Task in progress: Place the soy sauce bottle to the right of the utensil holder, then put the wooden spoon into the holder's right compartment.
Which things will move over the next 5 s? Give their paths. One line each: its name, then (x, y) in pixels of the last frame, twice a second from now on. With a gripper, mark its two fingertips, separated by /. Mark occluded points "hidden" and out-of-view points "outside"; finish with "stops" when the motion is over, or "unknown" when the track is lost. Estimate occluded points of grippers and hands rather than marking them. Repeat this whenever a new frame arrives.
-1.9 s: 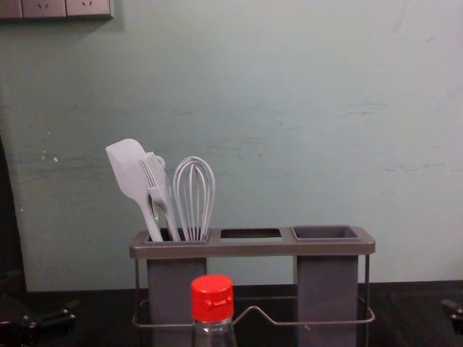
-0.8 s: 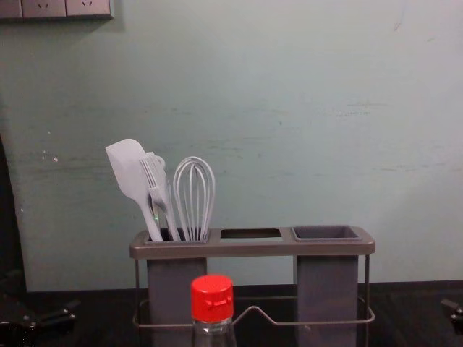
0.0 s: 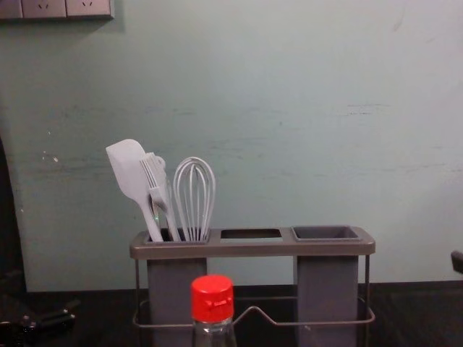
right gripper: (454, 261)/(462, 253) (449, 263)/(462, 249) (406, 281)/(430, 250) (303, 312)/(340, 262) (231, 320)/(272, 271) (196, 324)/(240, 273) (177, 329)/(224, 275) (172, 328)/(215, 278) (178, 320)/(211, 283) (184, 312)/(206, 288) (180, 301)/(204, 275)

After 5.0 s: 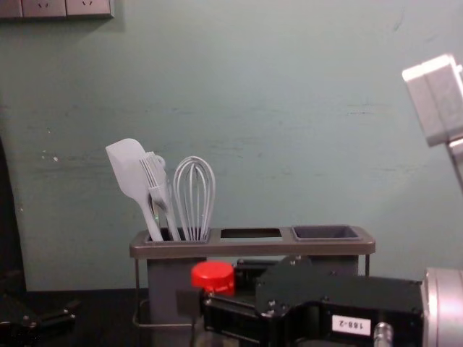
soy sauce bottle with red cap: (214, 306) (257, 295) (339, 291) (423, 292) hidden hidden hidden (449, 292) (442, 288) (436, 287) (429, 288)
right gripper: (180, 301)/(204, 275) (221, 275)/(245, 250) (302, 266)/(327, 240) (403, 255)/(426, 233) outside outside outside (439, 232)/(458, 223) (426, 231)/(445, 222) (417, 233)/(436, 224) (409, 238)/(428, 228)

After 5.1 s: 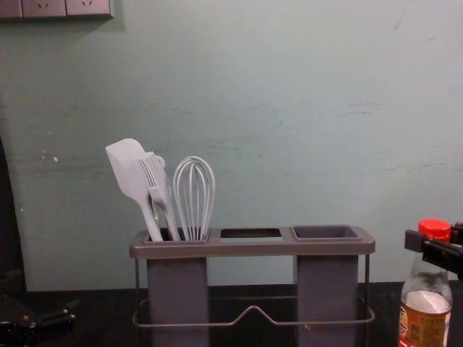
right gripper: (407, 240)/(427, 230) (404, 241)/(426, 229) (399, 245)/(435, 226) (398, 233)/(439, 210) (406, 224)/(445, 199) (416, 216)/(453, 190) (425, 208)/(461, 181) (408, 259)/(445, 238) (385, 325)/(424, 312) outside outside

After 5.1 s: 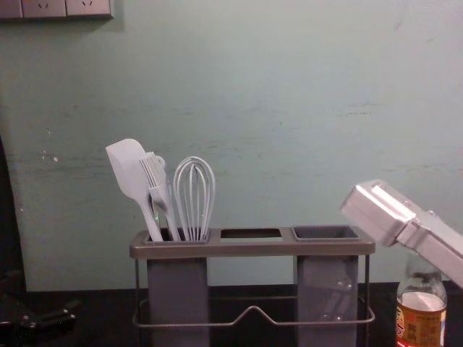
wooden spoon: hidden hidden hidden hidden hidden hidden hidden hidden hidden (313, 302) (324, 252)
right gripper: outside outside outside outside outside outside outside outside outside (258, 301)/(299, 259) (270, 231)/(307, 199)

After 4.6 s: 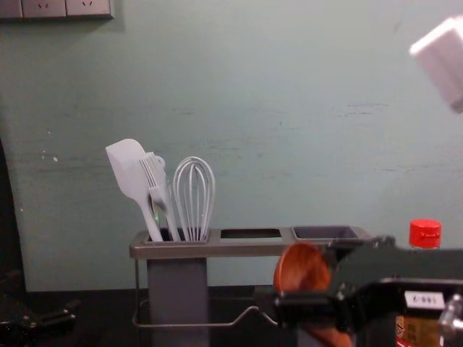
wooden spoon: (313, 302) (327, 240) (341, 177) (350, 121) (342, 108) (328, 118) (323, 145) (324, 179) (326, 213) (327, 229) (317, 231)
right gripper: (258, 301)/(299, 259) (272, 214)/(310, 184) (287, 127)/(320, 109) (298, 51)/(329, 43) (294, 42)/(324, 36) (283, 56)/(312, 50) (280, 87)/(308, 79) (284, 125)/(313, 115) (288, 163)/(317, 152) (291, 181)/(321, 168) (291, 183)/(329, 168)

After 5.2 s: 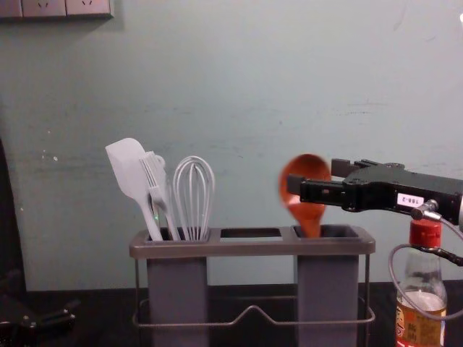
right gripper: (290, 184)/(334, 168) (290, 183)/(334, 167) (300, 167)/(348, 150) (362, 159)/(419, 144) (434, 228)/(462, 214) outside outside outside outside outside outside

